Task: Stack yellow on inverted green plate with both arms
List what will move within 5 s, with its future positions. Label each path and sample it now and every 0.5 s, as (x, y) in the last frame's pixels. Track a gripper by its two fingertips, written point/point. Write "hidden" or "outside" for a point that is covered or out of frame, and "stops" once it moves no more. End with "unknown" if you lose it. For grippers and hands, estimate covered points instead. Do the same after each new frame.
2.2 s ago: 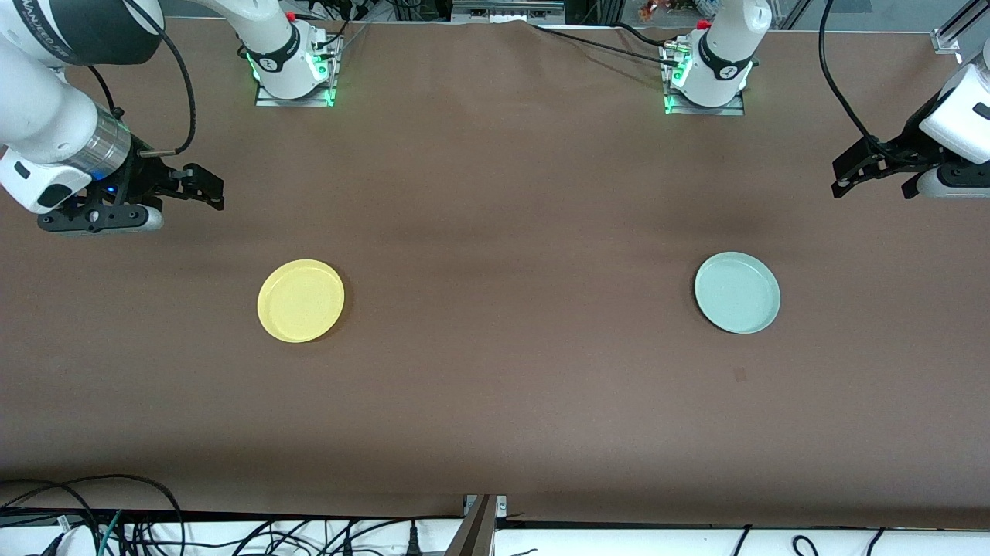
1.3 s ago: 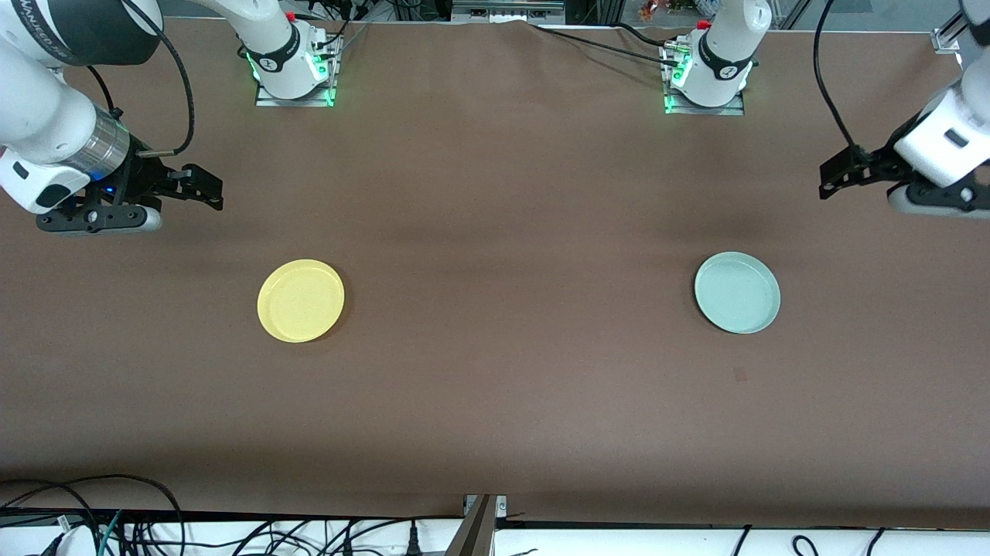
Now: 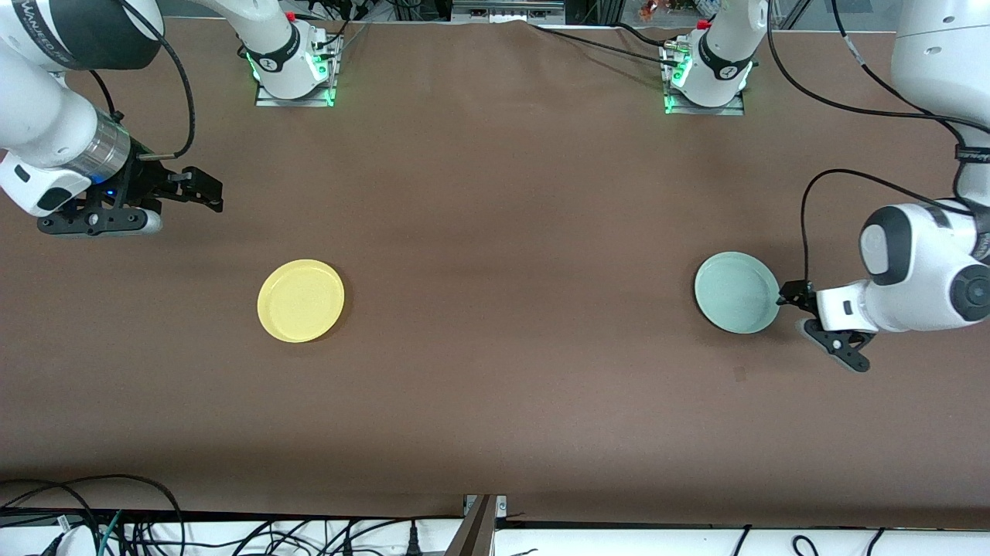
pale green plate: (736, 292) (736, 291) (735, 291) (734, 290) (704, 281) (660, 295) (611, 286) (578, 277) (552, 268) (538, 267) (540, 275)
robot's left gripper: (782, 302)/(817, 330) (759, 304)/(789, 332) (769, 314)/(780, 326) (769, 319)/(770, 320) (760, 313)/(761, 315) (695, 312)/(696, 313) (631, 290)/(632, 291) (585, 274)/(585, 274) (548, 261)/(557, 261) (493, 258)/(529, 264) (504, 284)/(550, 285)
robot's right gripper: (161, 210)/(218, 207) (162, 212)/(218, 210) (165, 217)/(221, 215) (165, 217)/(221, 215) (158, 220)/(214, 218) (138, 239)/(194, 234) (135, 263)/(189, 257) (177, 290)/(225, 284) (219, 315)/(260, 304) (231, 323)/(268, 311) (240, 318)/(263, 311)

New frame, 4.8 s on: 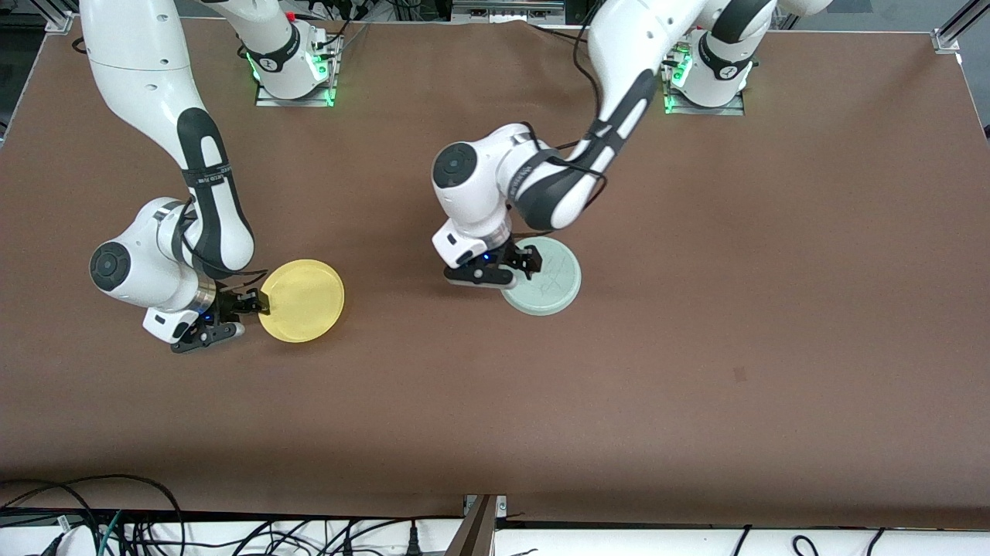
yellow plate: (300, 301) (296, 301) (349, 292) (405, 283) (455, 275) (490, 270) (524, 265) (543, 265) (540, 271) stops
robot's left gripper: (486, 270)/(527, 274) (591, 295)/(648, 293) (711, 291)/(771, 295) (813, 208)/(882, 215) (839, 174)/(908, 186) (838, 187)/(902, 198) (832, 197)/(897, 207) stops
robot's right gripper: (237, 319)/(265, 310) (247, 317)/(259, 313) (256, 312)/(257, 312) (305, 296)/(306, 296) (432, 264)/(433, 264) (489, 240)/(490, 240) (499, 246)/(499, 246) (504, 255)/(505, 255) (498, 261)/(500, 261) (482, 263)/(507, 267) (413, 266)/(459, 275)

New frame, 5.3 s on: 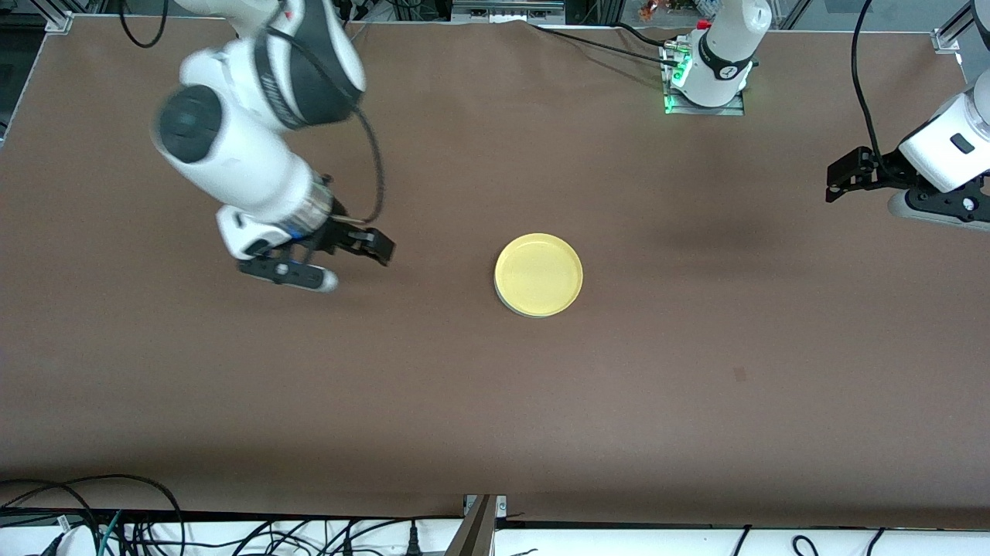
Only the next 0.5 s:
robot's right gripper: (333, 248)/(383, 258) (238, 209)/(290, 221)

